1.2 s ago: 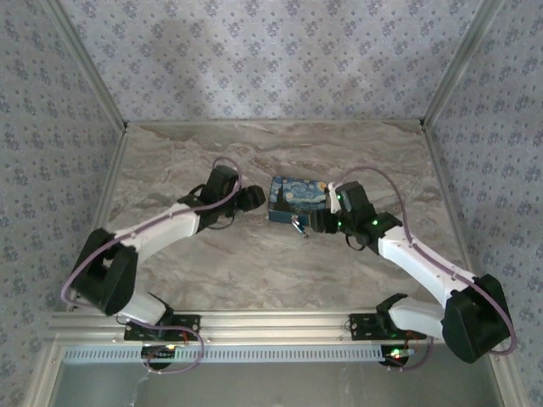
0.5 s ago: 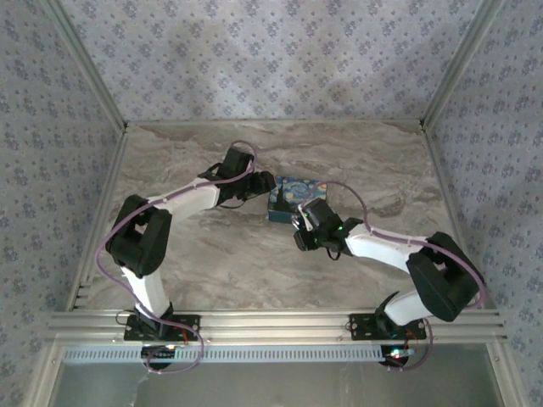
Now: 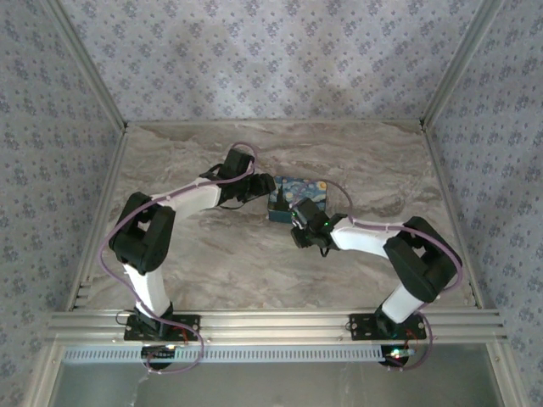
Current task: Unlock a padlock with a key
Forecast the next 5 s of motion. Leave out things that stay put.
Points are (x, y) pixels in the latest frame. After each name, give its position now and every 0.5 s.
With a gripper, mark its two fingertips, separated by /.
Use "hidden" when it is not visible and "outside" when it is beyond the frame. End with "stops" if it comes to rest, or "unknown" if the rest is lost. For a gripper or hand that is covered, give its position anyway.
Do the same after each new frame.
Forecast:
blue Starry Night tin box: (298, 200) (299, 199) (298, 200) (296, 202) (292, 204) stops
robot's right gripper: (298, 232)/(309, 227) (299, 231)/(302, 230) (301, 231)/(302, 230) (296, 233)/(296, 233) (287, 231)/(287, 231) (284, 233)/(284, 232) (280, 230)/(280, 230) (277, 234)/(278, 234) (273, 234)/(274, 234) (275, 232)/(276, 232) (281, 236)/(281, 235)

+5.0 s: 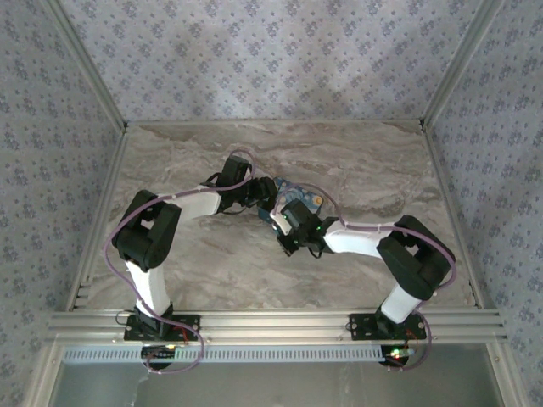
small keys with blue heads: (277, 231) hidden hidden hidden (322, 227) hidden hidden hidden (359, 225) stops
robot's left gripper: (265, 196)/(276, 189) (266, 196)/(277, 190) (269, 198)/(279, 191) (256, 200)/(267, 192) (237, 207)/(248, 198) (222, 218)/(234, 209) (215, 224)/(228, 215) (213, 227)/(226, 218) (193, 217)/(216, 201) (150, 199)/(181, 192) (149, 207)/(178, 199)
robot's right gripper: (281, 236)/(281, 235) (284, 238)/(285, 238) (274, 228)/(274, 227) (281, 224)/(281, 223) (312, 212)/(312, 212) (353, 218)/(354, 218) (359, 225)/(360, 225) (355, 220)/(366, 224) (352, 197)/(382, 207) (372, 183)/(403, 190) (372, 193)/(402, 198)

